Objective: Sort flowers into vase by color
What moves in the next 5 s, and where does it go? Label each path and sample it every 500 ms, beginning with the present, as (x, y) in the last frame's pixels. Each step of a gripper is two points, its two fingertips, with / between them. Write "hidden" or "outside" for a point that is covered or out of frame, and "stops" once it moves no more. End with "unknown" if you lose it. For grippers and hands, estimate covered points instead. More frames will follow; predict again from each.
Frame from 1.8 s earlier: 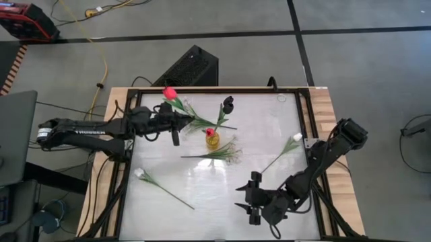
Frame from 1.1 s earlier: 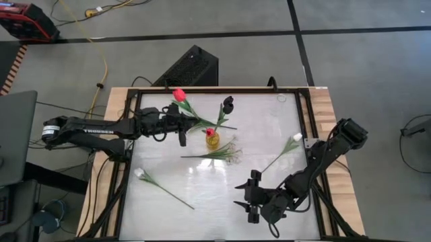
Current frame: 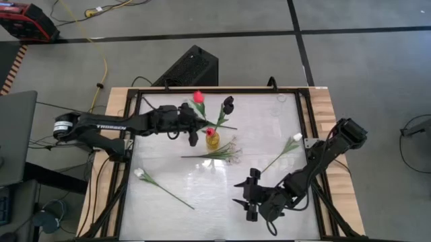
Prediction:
red tulip: (202, 112) (201, 117) (200, 122) (199, 126) stops
white blossom sprig: (218, 154) (218, 154) (218, 154) (218, 154) (218, 154) (218, 154) (218, 154) (218, 154) (216, 154) (216, 159) (213, 170)
robot's left gripper: (209, 123)/(209, 123) (207, 127)/(208, 131) (198, 133)/(198, 141) (176, 132)/(177, 141) (176, 147)/(177, 157) (189, 149)/(190, 158) (189, 146)/(190, 154) (195, 152)/(196, 159) (194, 158)/(194, 158) (195, 164)/(195, 164) (190, 174)/(190, 174)
robot's right gripper: (233, 200)/(235, 187) (233, 200)/(235, 186) (233, 199)/(234, 185) (236, 197)/(237, 183) (241, 187)/(243, 175) (241, 182)/(244, 170) (237, 180)/(239, 168) (235, 180)/(238, 168) (236, 181)/(238, 169) (234, 200)/(235, 187) (228, 205)/(227, 192)

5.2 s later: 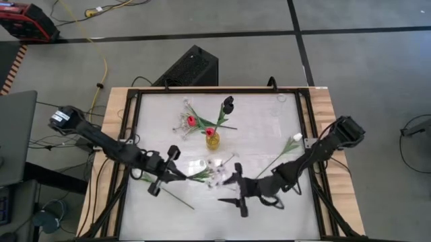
white blossom sprig: (209, 175) (227, 180) (239, 183) (242, 182) (250, 171) (288, 109) (304, 78) (298, 75) (294, 78) (283, 85) (279, 86)
robot's left gripper: (186, 179)/(186, 179) (201, 188)/(201, 188) (214, 188)/(214, 188) (214, 187)/(214, 187) (212, 184)/(211, 191) (212, 175)/(211, 181) (212, 176)/(211, 183) (213, 172)/(212, 179) (213, 170)/(213, 176) (213, 172)/(213, 178) (210, 169)/(210, 176)
robot's right gripper: (218, 200)/(217, 186) (213, 195)/(211, 180) (214, 196)/(212, 182) (213, 189)/(212, 188) (233, 177)/(233, 176) (276, 111)/(276, 110) (284, 89)/(285, 88) (284, 87)/(285, 87) (281, 91)/(282, 91) (283, 99)/(289, 96) (284, 105)/(292, 100)

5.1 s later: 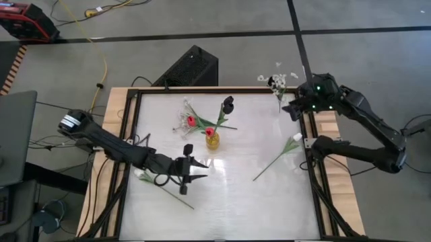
white blossom sprig: (199, 122) (199, 122) (199, 122) (199, 122) (203, 121) (219, 114) (227, 116) (227, 116) (230, 114) (234, 113) (252, 90)
robot's left gripper: (208, 169)/(208, 175) (193, 181)/(189, 188) (193, 180)/(189, 187) (193, 180)/(189, 187) (193, 178)/(190, 185) stops
robot's right gripper: (281, 109)/(288, 104) (265, 140)/(268, 131) (234, 145)/(237, 134) (229, 132)/(233, 124) (233, 132)/(233, 132) (250, 130)/(250, 130) (252, 152)/(254, 150) (240, 129)/(244, 123) (241, 132)/(245, 127) (247, 124)/(247, 124) (260, 112)/(260, 112)

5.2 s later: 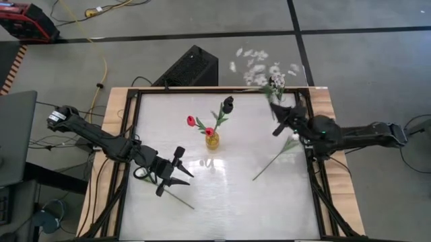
white blossom sprig: (261, 79) (298, 70) (303, 64) (296, 63) (286, 68) (278, 76) (280, 83) stops
robot's right gripper: (270, 104)/(270, 104) (292, 91)/(292, 91) (294, 85)/(294, 85) (289, 82)/(289, 82) (282, 86)/(282, 86) (277, 90)/(282, 88) (280, 94)/(286, 93) (284, 102)/(291, 100) (273, 116)/(279, 113) (257, 149)/(259, 142) (247, 183)/(245, 176)

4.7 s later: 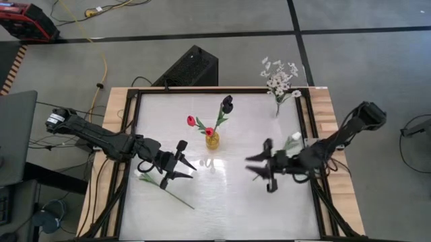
white tulip: (282, 153) (282, 153) (282, 153) (282, 153) (283, 137) (282, 115) (274, 112) (259, 128) (244, 153) (239, 157) (238, 151)
robot's left gripper: (196, 170)/(193, 177) (195, 174)/(192, 180) (194, 174)/(191, 180) (195, 174)/(191, 180) (195, 173)/(191, 180) (196, 171)/(193, 177) (198, 170)/(195, 176) (217, 177)/(215, 184) (235, 176)/(234, 181) (235, 170)/(235, 175) (235, 166)/(236, 171)
robot's right gripper: (246, 166)/(246, 158) (258, 172)/(256, 166) (273, 157)/(270, 152) (282, 155)/(279, 151) (280, 139)/(280, 139) (280, 118)/(279, 117) (271, 114)/(270, 114) (254, 132)/(254, 132) (242, 155)/(242, 155) (237, 158)/(237, 158) (236, 153)/(235, 153)

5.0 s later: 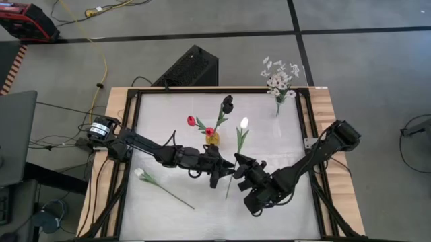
white tulip: (238, 151) (238, 150) (240, 147) (241, 145) (242, 149) (243, 150) (244, 153) (266, 132) (288, 109) (298, 101) (304, 90)
robot's left gripper: (235, 166)/(236, 171) (235, 169)/(235, 170) (235, 165)/(235, 165) (236, 162)/(236, 162) (237, 166)/(237, 166) (237, 167)/(237, 167) (237, 162)/(237, 162) (234, 162)/(234, 166) (225, 168)/(225, 172) (200, 165)/(200, 170) (198, 166)/(197, 171)
robot's right gripper: (236, 153)/(235, 153) (236, 153)/(235, 153) (238, 157)/(235, 157) (252, 165)/(255, 157) (258, 168)/(258, 159) (242, 166)/(241, 156) (236, 163)/(235, 160) (252, 142)/(252, 142) (279, 115)/(279, 115) (287, 106)/(287, 106) (294, 94)/(295, 94)

